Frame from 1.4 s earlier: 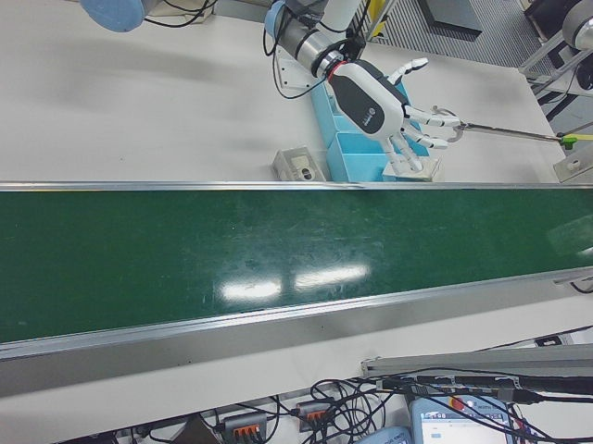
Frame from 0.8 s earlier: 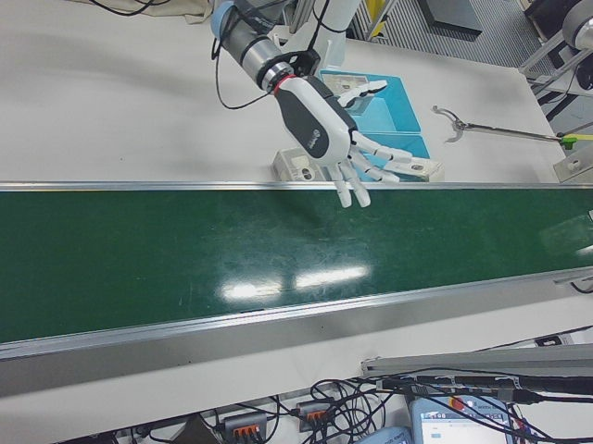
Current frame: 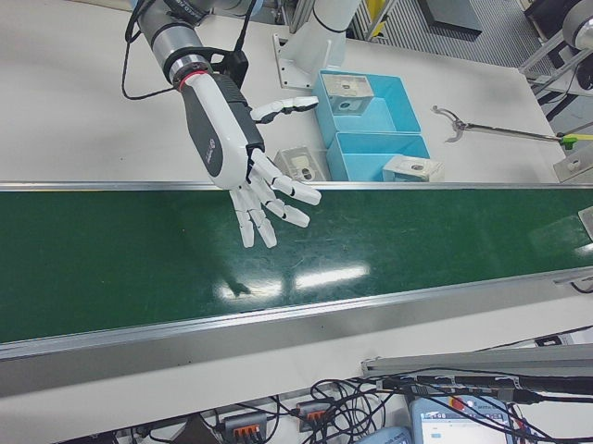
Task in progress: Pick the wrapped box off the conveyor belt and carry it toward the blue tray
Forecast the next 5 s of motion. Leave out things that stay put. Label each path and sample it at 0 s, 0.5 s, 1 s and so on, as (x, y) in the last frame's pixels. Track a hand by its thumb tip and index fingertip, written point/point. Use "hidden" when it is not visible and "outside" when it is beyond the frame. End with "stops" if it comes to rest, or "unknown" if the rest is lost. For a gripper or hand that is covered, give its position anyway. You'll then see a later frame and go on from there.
wrapped beige box: (590, 220) (589, 219) (588, 218) (587, 217) (581, 216) (574, 216) (568, 216) (559, 216) (549, 216) (539, 216) (529, 217)
white five-fingered robot hand: (318, 101)/(320, 198) (317, 105)/(317, 201) (315, 109)/(315, 203) (314, 114)/(312, 206) (312, 116)/(308, 211) (311, 119)/(305, 217) (311, 122)/(302, 223) (309, 126)/(299, 227) (306, 129)/(296, 228) stops

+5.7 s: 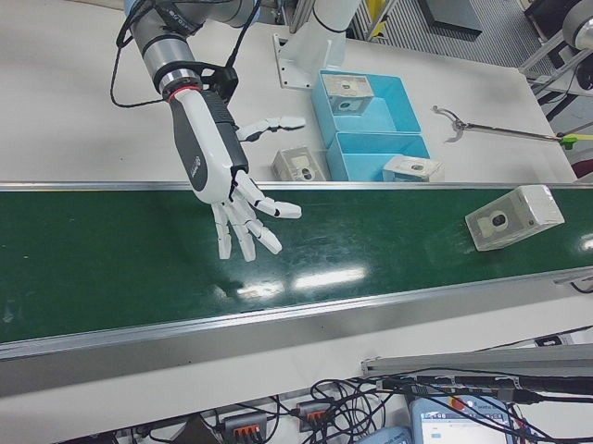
wrapped beige box: (514, 217) (511, 217) (498, 218) (485, 218) (470, 219) (454, 219) (437, 220) (423, 221) (408, 221) (393, 222) (380, 222)
white five-fingered robot hand: (305, 122)/(301, 213) (292, 96)/(298, 205) (297, 112)/(298, 213) (302, 129)/(298, 221) (305, 139)/(299, 227) (306, 142)/(300, 231) (308, 145)/(302, 235) (315, 149)/(310, 240) (322, 153)/(318, 246) (324, 153)/(319, 251) (332, 160)/(329, 259)

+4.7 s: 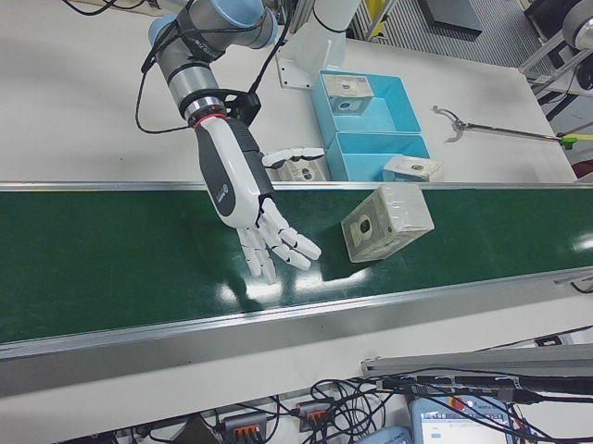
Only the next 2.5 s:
wrapped beige box: (387, 222) (376, 222) (365, 222) (365, 207) (383, 166) (402, 124)
white five-fingered robot hand: (324, 153)/(320, 253) (335, 163)/(334, 262) (346, 174)/(348, 270) (361, 167)/(367, 257) (385, 129)/(391, 206) (408, 91)/(416, 156)

